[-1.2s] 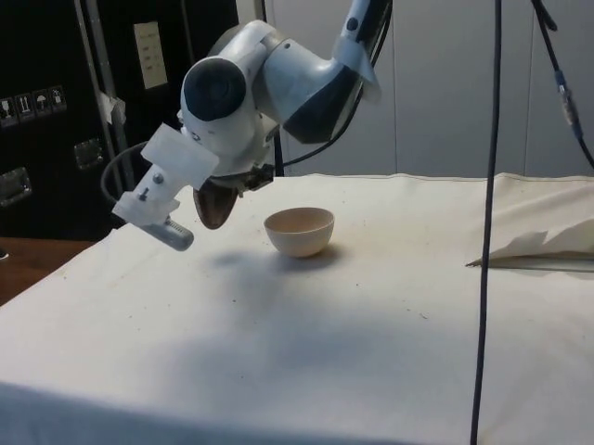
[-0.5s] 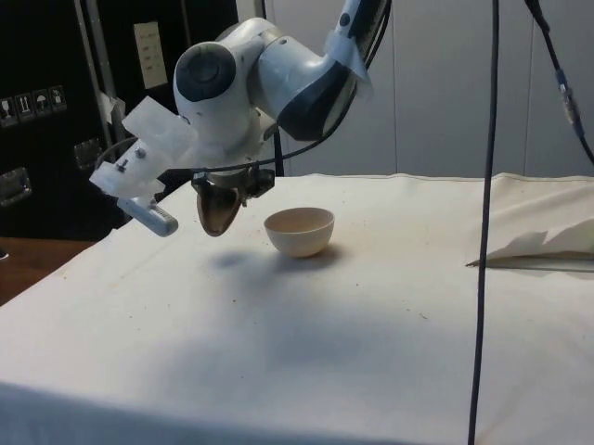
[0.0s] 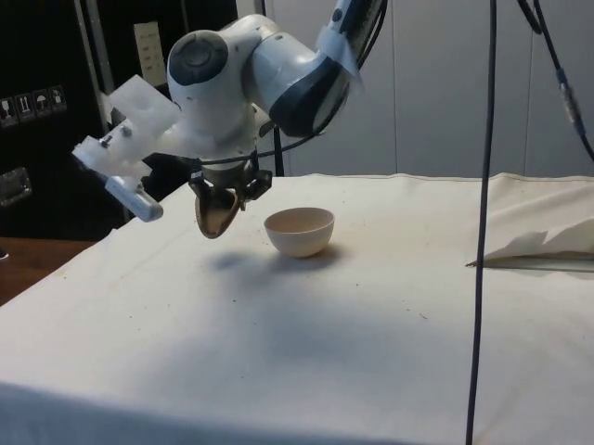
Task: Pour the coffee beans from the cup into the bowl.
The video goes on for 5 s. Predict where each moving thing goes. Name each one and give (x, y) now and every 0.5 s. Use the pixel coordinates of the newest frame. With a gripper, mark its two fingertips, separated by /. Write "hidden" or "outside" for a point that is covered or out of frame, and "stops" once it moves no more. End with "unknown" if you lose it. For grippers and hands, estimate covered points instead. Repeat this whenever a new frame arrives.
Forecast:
small brown cup: (216, 210) (213, 208) (214, 212) (214, 219) (212, 225) (209, 230) (205, 234) (206, 236) (214, 239) (222, 241) (222, 241)
robot gripper: (228, 206)/(243, 209) (225, 203)/(239, 206) (226, 208)/(241, 212) (226, 215)/(241, 219) (223, 220)/(239, 225) (220, 226)/(236, 231) (217, 230)/(232, 236) (216, 232)/(233, 236) (220, 232)/(241, 234) (224, 232)/(250, 231) (219, 212)/(250, 211)

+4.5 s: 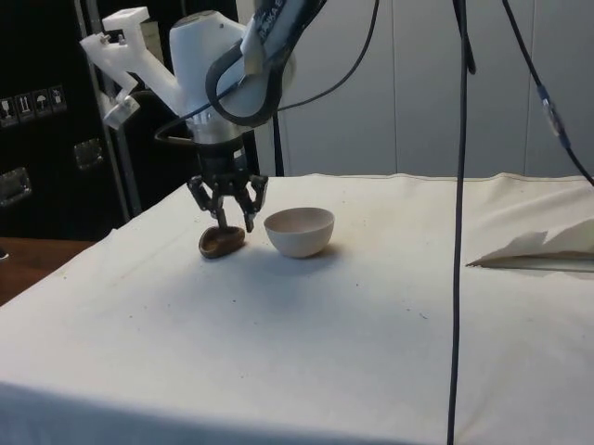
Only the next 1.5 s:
robot gripper: (224, 232)/(250, 231) (219, 212)/(250, 211) (214, 193)/(251, 192) (210, 173)/(251, 172)

